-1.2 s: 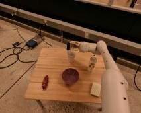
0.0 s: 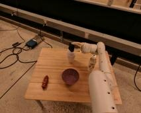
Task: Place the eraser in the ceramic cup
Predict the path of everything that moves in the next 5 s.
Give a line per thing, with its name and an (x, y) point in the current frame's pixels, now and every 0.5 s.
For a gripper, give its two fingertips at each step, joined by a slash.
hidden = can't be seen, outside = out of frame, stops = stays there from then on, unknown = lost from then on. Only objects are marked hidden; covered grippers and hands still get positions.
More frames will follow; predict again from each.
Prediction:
black eraser: (71, 48) (71, 48) (70, 47) (71, 45) (71, 44) (71, 44) (70, 45) (68, 46) (68, 47) (67, 48) (67, 49)
robot's right gripper: (72, 49)/(72, 50) (72, 49)/(72, 50) (72, 48)/(72, 49) (73, 46)/(73, 47) (73, 46)/(73, 46) (72, 46)/(72, 47) (70, 47)/(70, 48) (69, 48)/(69, 49) (68, 49)/(68, 50) (68, 50)/(68, 51) (68, 51)/(68, 52)

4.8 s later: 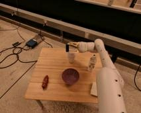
black eraser: (67, 48) (67, 49) (67, 50) (67, 51) (68, 51) (68, 51) (68, 50) (68, 50) (68, 50) (70, 52) (73, 53)
robot's right gripper: (68, 50)/(68, 51) (68, 52)/(68, 53) (68, 53)/(68, 54) (69, 54)/(69, 54) (70, 53)/(70, 54) (69, 53)/(69, 54) (70, 53)/(70, 54) (70, 51)/(70, 56) (71, 48)/(70, 59) stops

